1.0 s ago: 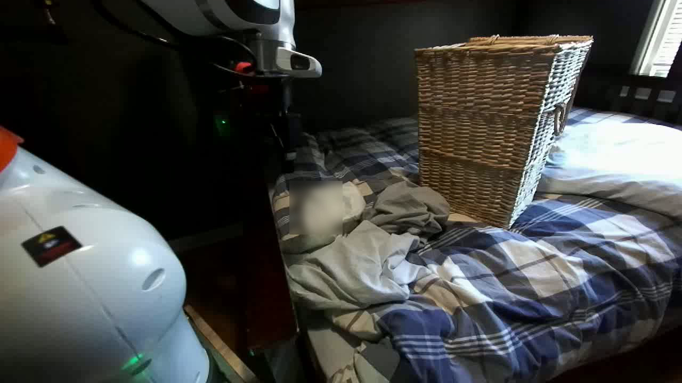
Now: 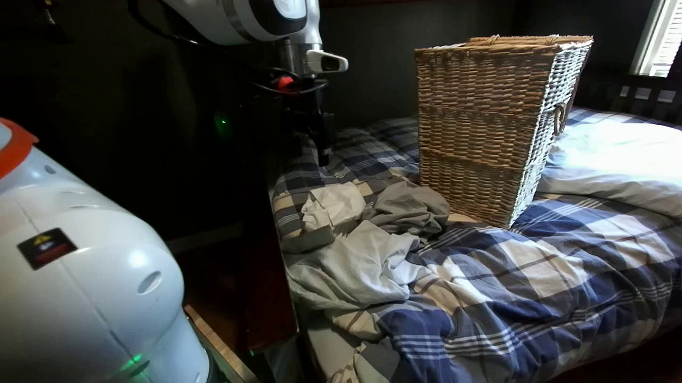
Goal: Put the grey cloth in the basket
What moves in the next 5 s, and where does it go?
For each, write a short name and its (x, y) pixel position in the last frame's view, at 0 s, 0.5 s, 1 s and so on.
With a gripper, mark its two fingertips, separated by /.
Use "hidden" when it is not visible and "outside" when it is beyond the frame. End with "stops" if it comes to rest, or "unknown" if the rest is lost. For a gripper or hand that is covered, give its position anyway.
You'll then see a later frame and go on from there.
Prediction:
dark grey cloth: (408, 210) (408, 210) (408, 210) (408, 210) (408, 212) (406, 211) (406, 175) (414, 109) (417, 95) (419, 82) (425, 67)
robot gripper: (324, 164)/(291, 160) (359, 183)/(326, 176) (393, 201)/(361, 193) (415, 218)/(385, 208) (407, 222)/(387, 215) (399, 210)/(394, 208) (404, 123)/(398, 122) (409, 40)/(404, 39) outside outside outside

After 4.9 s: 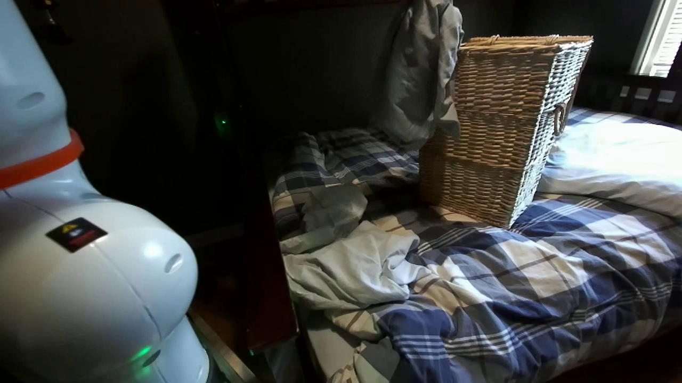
dark grey cloth: (422, 70) (450, 46) (488, 25) (492, 23) (495, 24) (495, 28) (500, 36) (505, 46) (496, 49) hidden hidden

